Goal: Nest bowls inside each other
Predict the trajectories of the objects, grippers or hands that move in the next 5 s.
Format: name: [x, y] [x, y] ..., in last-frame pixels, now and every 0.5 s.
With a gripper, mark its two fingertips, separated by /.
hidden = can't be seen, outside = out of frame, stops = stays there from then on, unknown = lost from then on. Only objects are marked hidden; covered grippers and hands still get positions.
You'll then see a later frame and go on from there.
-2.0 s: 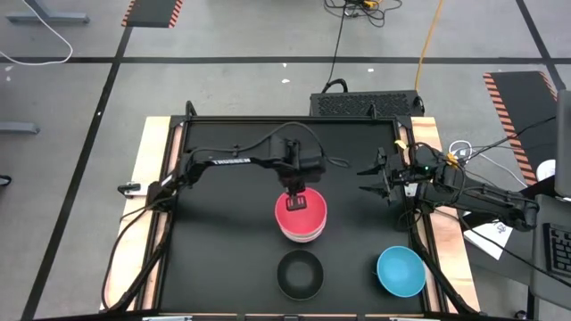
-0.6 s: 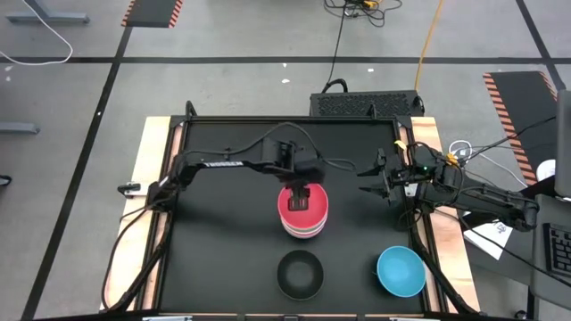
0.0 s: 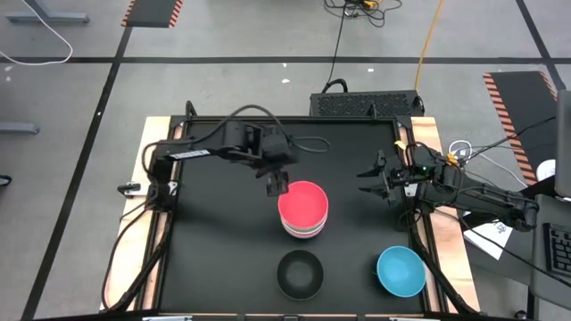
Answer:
left gripper: [284, 185]/[282, 165] [301, 216]/[309, 193] [251, 197]/[252, 177] [237, 198]/[239, 179] [226, 198]/[227, 180] [226, 197]/[226, 180] [226, 197]/[226, 179] [226, 198]/[226, 180] [226, 198]/[227, 180] [226, 202]/[227, 184] [225, 205]/[227, 186]
right gripper: [359, 189]/[357, 176] [360, 189]/[358, 176] [361, 189]/[359, 177] [381, 182]/[379, 168] [399, 179]/[398, 165] [403, 204]/[399, 194] [403, 223]/[397, 215] [390, 214]/[385, 204] [377, 204]/[373, 193] [364, 182]/[365, 172] [368, 205]/[364, 197]

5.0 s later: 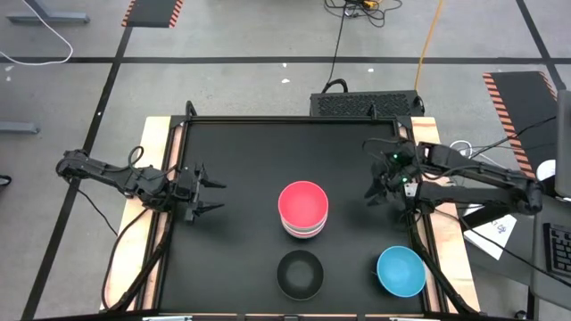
blue bowl: [401, 271] [401, 271] [401, 271] [400, 270] [400, 269] [400, 269] [400, 271] [397, 271] [389, 268] [380, 265] [346, 235]
right gripper: [368, 205]/[364, 197] [393, 227]/[392, 217] [402, 247]/[399, 235] [401, 250]/[397, 240] [400, 253]/[396, 243] [401, 253]/[396, 242] [400, 249]/[396, 238] [394, 252]/[392, 247] [386, 249]/[383, 244] [377, 245]/[374, 241] [352, 212]/[350, 208]

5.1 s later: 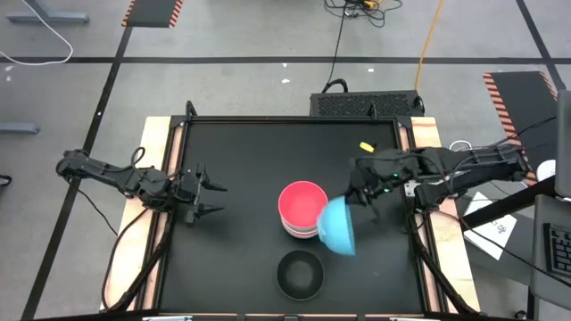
blue bowl: [336, 226] [318, 189] [314, 188] [307, 199] [305, 202] stops
left gripper: [225, 208]/[227, 190] [225, 209]/[227, 190] [225, 210]/[227, 191] [225, 210]/[227, 191] [225, 210]/[227, 192] [225, 212]/[227, 194] [224, 210]/[227, 191] [226, 204]/[228, 185] [237, 194]/[236, 176] [260, 187]/[258, 169] [285, 183]/[283, 166]
right gripper: [345, 202]/[343, 197] [327, 170]/[324, 166] [323, 170]/[322, 165] [315, 182]/[316, 177] [312, 185]/[313, 179] [310, 187]/[312, 176] [321, 179]/[321, 163] [333, 188]/[332, 170] [342, 210]/[342, 195] [341, 215]/[339, 202] [341, 219]/[340, 206]

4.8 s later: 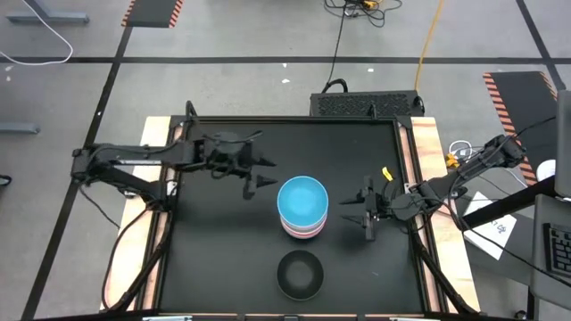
left gripper: [278, 182]/[277, 165] [285, 182]/[283, 165] [286, 182]/[284, 166] [290, 180]/[288, 163] [286, 189]/[285, 171] [274, 214]/[276, 194] [275, 222]/[280, 202] [270, 228]/[275, 210] [269, 242]/[270, 225] [275, 253]/[276, 237] [280, 262]/[286, 247]
right gripper: [340, 216]/[338, 203] [342, 221]/[340, 208] [343, 222]/[340, 209] [343, 222]/[340, 209] [343, 223]/[341, 210] [349, 217]/[348, 203] [360, 195]/[361, 182] [360, 184]/[362, 174] [358, 184]/[360, 175] stops

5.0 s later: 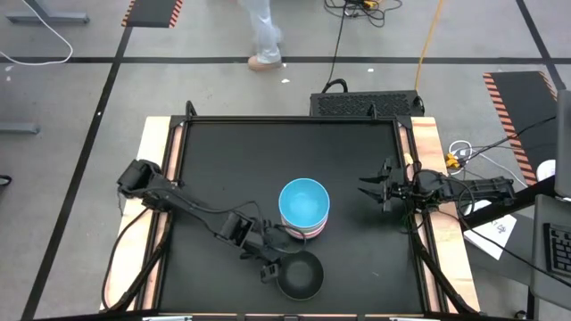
black bowl: [300, 275] [300, 275] [291, 282] [285, 286] [289, 250] [295, 203] [291, 199] [293, 199] [297, 202] stops
left gripper: [280, 262]/[286, 247] [286, 265]/[293, 250] [284, 265]/[287, 258] [278, 261]/[281, 258] [280, 225]/[283, 221] [286, 180]/[287, 175] [281, 179]/[282, 174] [283, 181]/[282, 176] [289, 184]/[288, 179] [291, 185]/[291, 180] [292, 187]/[291, 175]

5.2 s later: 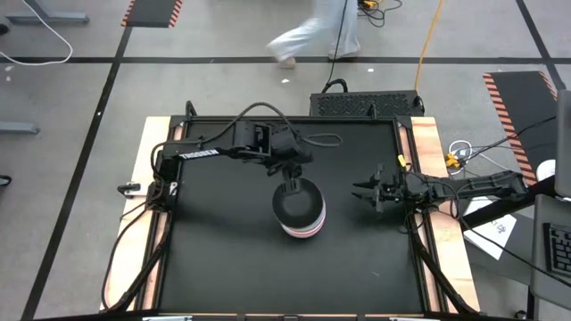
left gripper: [293, 188]/[291, 172] [302, 185]/[301, 167] [255, 193]/[255, 180] [221, 198]/[222, 189] [220, 205]/[220, 197] [222, 220]/[224, 214] [221, 226]/[224, 219] [225, 214]/[228, 206] [229, 201]/[232, 194] [233, 194]/[234, 187] [235, 190]/[236, 182]
right gripper: [352, 193]/[352, 184] [352, 193]/[352, 184] [356, 188]/[357, 178] [358, 185]/[359, 175] [357, 185]/[358, 176] [357, 185]/[358, 176] [357, 183]/[358, 174] [355, 184]/[356, 175] [354, 184]/[356, 174] [355, 182]/[356, 172] [356, 179]/[357, 169]

